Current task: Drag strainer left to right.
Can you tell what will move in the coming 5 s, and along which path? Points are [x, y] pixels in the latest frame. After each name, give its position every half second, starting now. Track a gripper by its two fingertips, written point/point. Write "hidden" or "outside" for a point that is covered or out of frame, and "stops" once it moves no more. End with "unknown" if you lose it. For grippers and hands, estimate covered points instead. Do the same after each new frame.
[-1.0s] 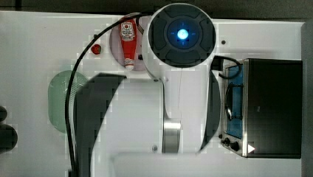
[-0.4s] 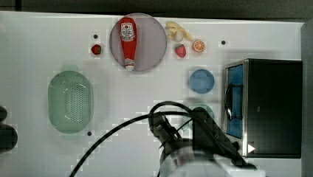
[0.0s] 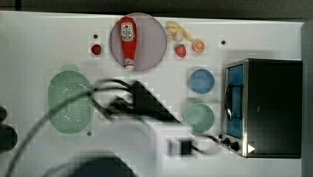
green oval strainer: [70, 102] [70, 102] [70, 102] [70, 102] [70, 102] [78, 101] [85, 100] [98, 103] [110, 107] [129, 108] [152, 105]
gripper: [148, 133]/[122, 106] [78, 121]/[59, 100] [61, 124]/[51, 102] [73, 116]/[70, 95] [82, 116]/[80, 96] [95, 112]/[94, 92] [103, 108]/[103, 88] [112, 116]/[114, 96] [122, 118]/[123, 99] [139, 117]/[140, 98] [161, 115]/[162, 97]

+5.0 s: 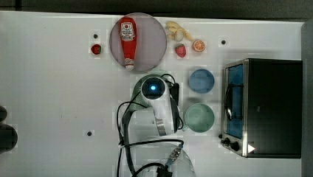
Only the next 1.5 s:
green oval strainer: [154, 105] [168, 107] stops
gripper: [162, 115]/[164, 97] [177, 118]/[177, 99] [178, 118]/[178, 98] [171, 115]/[163, 91]

